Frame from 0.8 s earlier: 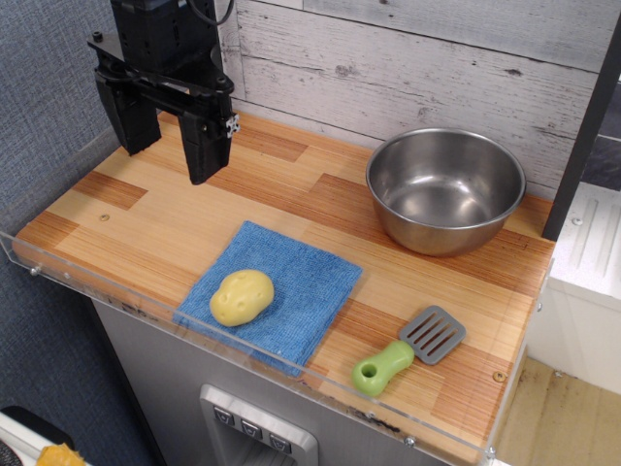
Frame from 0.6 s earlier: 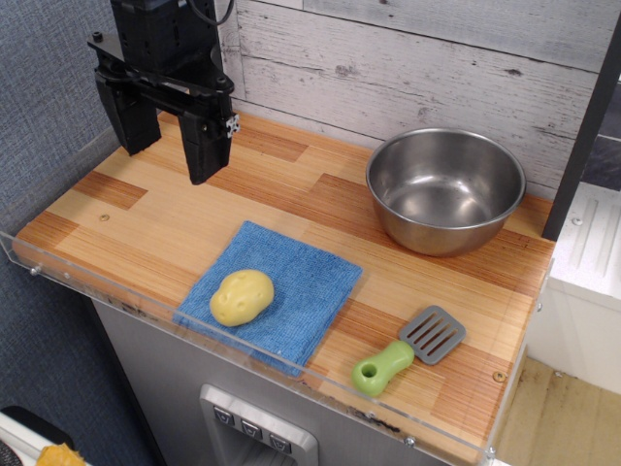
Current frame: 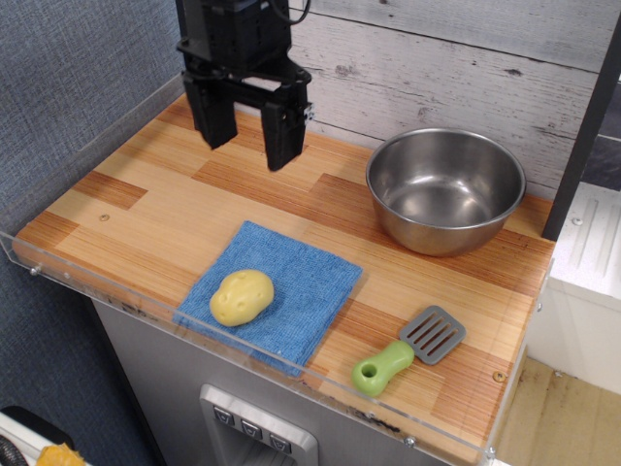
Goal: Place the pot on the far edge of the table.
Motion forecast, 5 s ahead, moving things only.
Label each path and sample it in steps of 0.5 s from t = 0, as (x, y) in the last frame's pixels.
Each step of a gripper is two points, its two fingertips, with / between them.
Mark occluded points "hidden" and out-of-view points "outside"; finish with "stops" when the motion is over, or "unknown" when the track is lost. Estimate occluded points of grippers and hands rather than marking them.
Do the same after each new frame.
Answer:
steel pot: (445, 191) (445, 191) (445, 191) (445, 191) (434, 192) (405, 195) (376, 198) (181, 208) (87, 182) (55, 175) (85, 211)
black robot gripper: (218, 145)/(279, 167) (264, 153)/(329, 172) (313, 166)/(380, 184) (331, 187)/(390, 203) (333, 193)/(380, 205) (312, 175)/(339, 183) (290, 157)/(299, 160) (109, 181)/(117, 183) outside outside (6, 188)/(16, 190)

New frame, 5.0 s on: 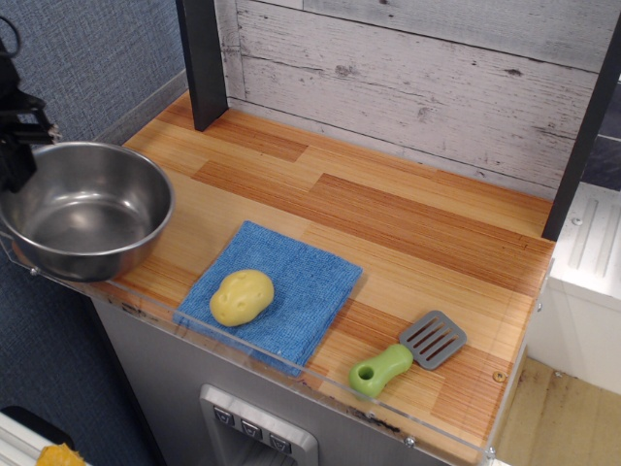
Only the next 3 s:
steel pot: (85, 211) (113, 207) (122, 196) (129, 196) stops
black robot gripper: (6, 188)/(16, 190) (36, 188)/(45, 191) (45, 182)/(55, 185) (52, 191)/(63, 194) (27, 149)/(58, 160) (28, 102)/(85, 121) (114, 104)/(185, 116)

